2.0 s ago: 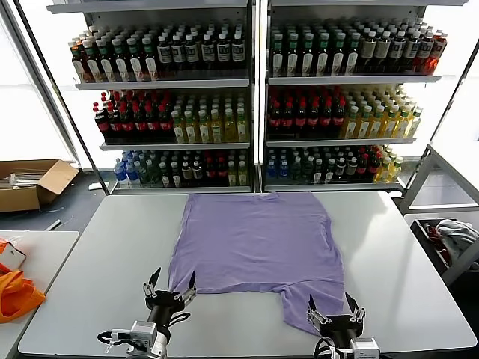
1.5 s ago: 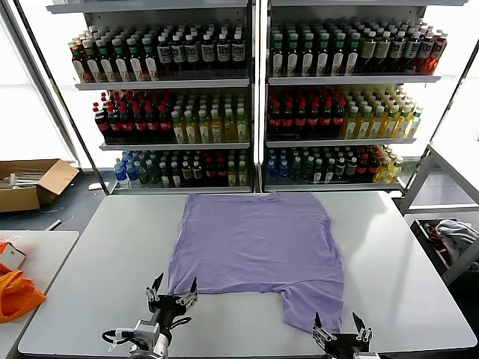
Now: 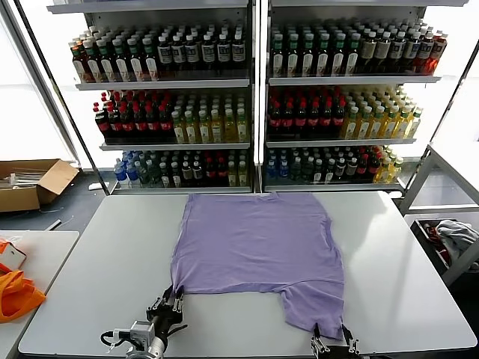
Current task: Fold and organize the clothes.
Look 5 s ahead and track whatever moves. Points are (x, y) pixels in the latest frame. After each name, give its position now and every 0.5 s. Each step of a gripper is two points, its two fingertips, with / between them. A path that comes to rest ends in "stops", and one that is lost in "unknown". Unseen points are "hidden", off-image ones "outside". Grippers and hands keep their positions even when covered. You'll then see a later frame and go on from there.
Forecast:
purple T-shirt: (263, 248) (263, 247) (263, 245) (260, 238) (257, 231) (256, 228) stops
robot's left gripper: (177, 286)/(181, 286) (183, 287)/(184, 287) (183, 278)/(185, 278) (182, 259)/(184, 259) (184, 242)/(186, 242) (183, 237)/(185, 237) (183, 234)/(191, 234) (170, 238)/(195, 238) (165, 241)/(194, 242) stops
robot's right gripper: (336, 332)/(316, 332) (328, 323)/(325, 323) (332, 298)/(330, 298) (332, 267)/(330, 267) (324, 242)/(322, 242) (317, 233)/(315, 233) (317, 227)/(310, 227) (327, 224)/(304, 222) (346, 241)/(317, 238) (355, 253)/(325, 250) (352, 259)/(323, 256)

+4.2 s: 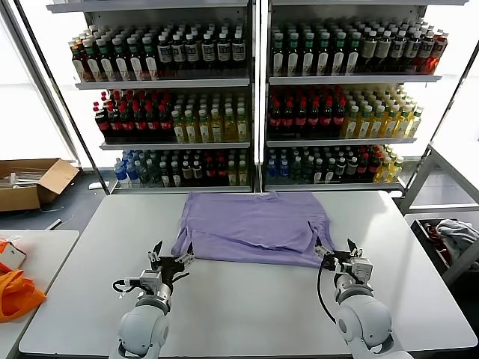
purple T-shirt: (254, 227) (254, 227) (254, 227) (255, 227) (259, 230) (261, 240) (261, 253) (262, 266) (262, 271) stops
robot's left gripper: (163, 240)/(192, 241) (164, 240)/(192, 241) (164, 241)/(190, 243) (173, 248)/(183, 248) (182, 254)/(184, 254) (184, 259)/(185, 259) (177, 274)/(178, 274) (170, 296)/(172, 296) (166, 301)/(177, 301) (160, 286)/(190, 286) (159, 273)/(191, 274)
robot's right gripper: (352, 247)/(322, 244) (355, 256)/(325, 253) (350, 261)/(321, 258) (342, 265)/(324, 264) (334, 267)/(331, 267) (336, 269)/(334, 268) (343, 286)/(340, 286) (347, 304)/(344, 305) (355, 305)/(339, 306) (356, 288)/(324, 290) (351, 266)/(320, 268)

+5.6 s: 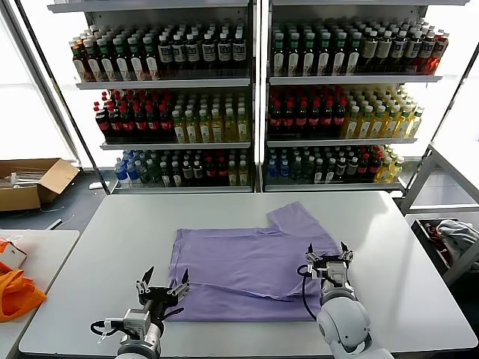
robot's left gripper: (154, 266)/(187, 268) (161, 247)/(191, 251) (166, 226)/(192, 231) (162, 221)/(187, 225) (166, 226)/(189, 229) (167, 230)/(190, 233) (179, 233)/(188, 235) (185, 234)/(186, 234) (182, 228)/(183, 228) (176, 232)/(178, 232) (178, 248)/(180, 249)
robot's right gripper: (339, 239)/(310, 240) (327, 216)/(299, 216) (316, 203)/(290, 204) (313, 201)/(289, 201) (312, 206)/(289, 206) (308, 212)/(285, 212) (302, 217)/(291, 217) (299, 219)/(297, 219) (301, 211)/(299, 211) (307, 206)/(305, 205) (319, 229)/(317, 228)

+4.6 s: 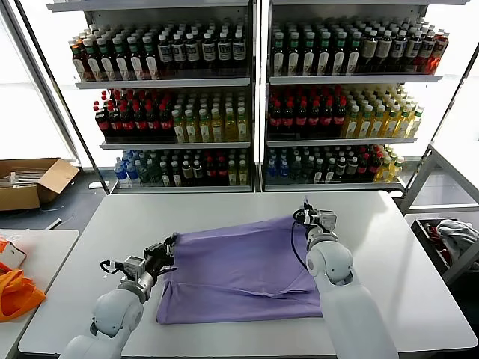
purple T-shirt: (258, 270) (256, 281) (258, 286) (258, 286) (258, 286) (258, 286) (258, 286) (259, 286) (260, 286) (258, 286) (222, 286)
robot's left gripper: (176, 234)/(177, 235) (178, 252)/(180, 252) (179, 265)/(180, 265) (180, 271)/(181, 271) (173, 266)/(187, 270) (163, 265)/(194, 270) (162, 269)/(193, 270) (154, 280)/(184, 278) (166, 284)/(182, 282) (176, 283)/(178, 283) (145, 271)/(147, 271)
robot's right gripper: (309, 209)/(307, 209) (322, 233)/(320, 233) (327, 250)/(325, 250) (326, 262)/(324, 262) (333, 268)/(324, 267) (360, 264)/(332, 261) (371, 257)/(338, 252) (367, 254)/(335, 249) (370, 253)/(338, 248) (370, 250)/(337, 245) (364, 246)/(332, 241)

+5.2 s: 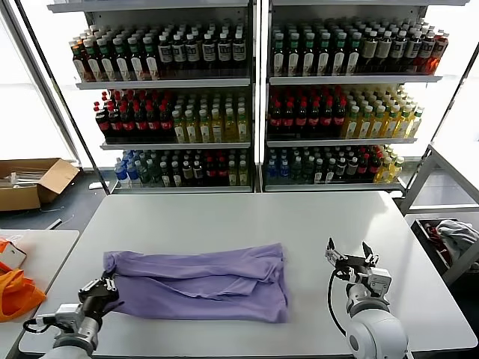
purple T-shirt: (199, 285) (148, 282) (171, 283) (180, 283) (184, 282) (188, 281) stops
robot's left gripper: (110, 264)/(112, 264) (64, 246)/(66, 246) (148, 261)/(149, 261) (202, 265)/(203, 265) (214, 261)/(215, 262) (221, 263)/(233, 266) (218, 255)/(245, 255) (145, 252)/(175, 248) (133, 264)/(162, 261) (138, 272)/(167, 269) (147, 277)/(166, 275)
robot's right gripper: (362, 245)/(330, 240) (366, 247)/(333, 241) (376, 256)/(343, 249) (383, 268)/(349, 260) (381, 273)/(347, 264) (378, 274)/(344, 265) (366, 266)/(333, 259) (353, 258)/(322, 254) stops

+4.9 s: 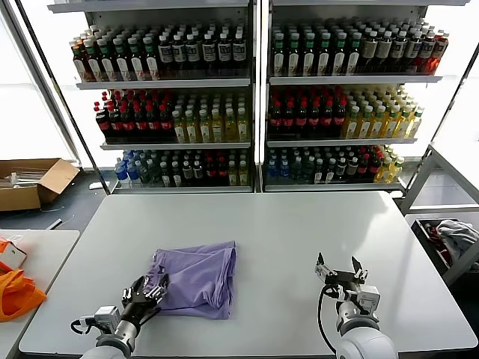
purple T-shirt: (190, 280) (191, 280) (177, 282) (87, 271) (104, 266) (184, 277) (223, 275) (223, 275) (223, 275) (226, 274) (239, 271)
robot's left gripper: (145, 276)/(167, 274) (157, 277)/(162, 276) (138, 271)/(140, 271) (51, 245)/(54, 245) (118, 238)/(120, 238) (226, 264)/(228, 264) (256, 246)/(270, 249) (211, 234)/(240, 242) (163, 243)/(194, 250) (147, 247)/(179, 252) (146, 250)/(178, 254)
robot's right gripper: (351, 260)/(320, 255) (349, 257)/(318, 253) (346, 253)/(315, 250) (342, 253)/(311, 249) (355, 258)/(323, 253) (371, 276)/(338, 269) (368, 278)/(335, 272) (317, 265)/(288, 259) (277, 271)/(252, 264) (267, 270)/(257, 268) (287, 263)/(285, 263)

